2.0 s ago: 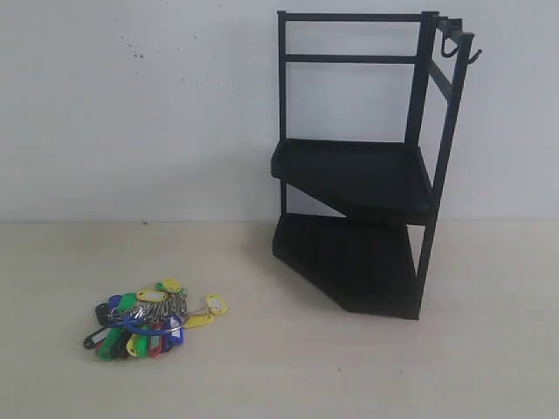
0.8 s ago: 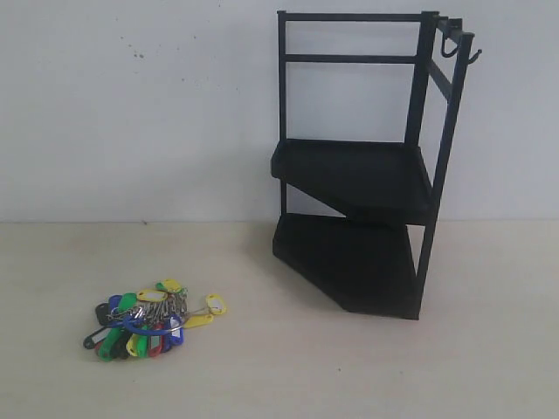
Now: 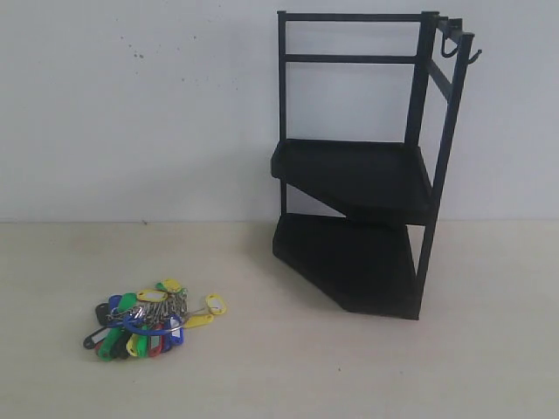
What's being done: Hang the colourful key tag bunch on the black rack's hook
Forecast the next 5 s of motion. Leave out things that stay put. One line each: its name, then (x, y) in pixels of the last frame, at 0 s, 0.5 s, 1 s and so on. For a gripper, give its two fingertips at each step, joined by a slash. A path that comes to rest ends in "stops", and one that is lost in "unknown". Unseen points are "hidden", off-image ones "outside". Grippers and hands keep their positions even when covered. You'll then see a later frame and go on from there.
colourful key tag bunch: (150, 321) (150, 321) (150, 321) (150, 321) (150, 321) (150, 321) (150, 321) (150, 321) (150, 322) (161, 319) (149, 274)
robot's right gripper: outside outside (294, 225)/(294, 225) (229, 265)/(229, 264) (150, 325)/(164, 285) (127, 330)/(143, 295) (164, 340)/(175, 306) (158, 340)/(170, 307) (154, 354)/(164, 319) (155, 339)/(158, 329) (140, 257)/(142, 254)

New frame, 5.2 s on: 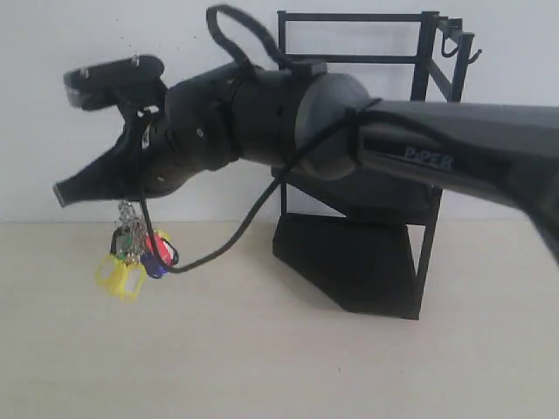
colourful key tag bunch: (136, 244) (153, 201) (356, 111) (444, 100) (483, 88) (472, 100) (460, 113) (486, 131) (486, 125) (478, 130) (484, 138)
robot's right gripper: (123, 185)/(127, 183) (142, 125)/(146, 125) (368, 39)/(372, 40) outside outside outside (495, 10)/(499, 10) (557, 50)/outside (514, 62)/(517, 61) (497, 51)/(500, 51) (494, 77)/(498, 76)

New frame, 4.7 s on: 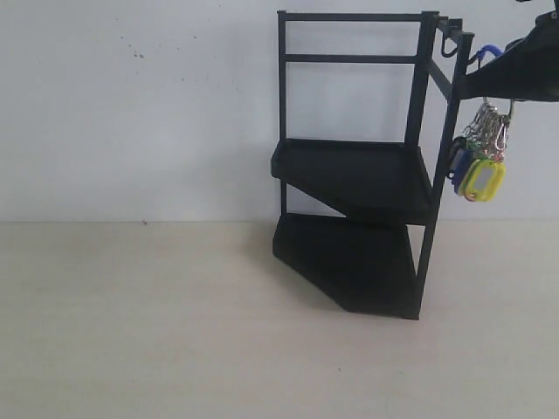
colourful key tag bunch: (482, 140) (486, 137) (489, 135) (493, 133) (482, 138) (471, 144) (445, 148) stops
robot's right gripper: (494, 76)/(498, 75) (495, 70)/(498, 69) (495, 69)/(499, 68) (495, 70)/(499, 69) (489, 76)/(492, 74) (475, 81)/(495, 74) (499, 54)/(523, 46) outside outside stops

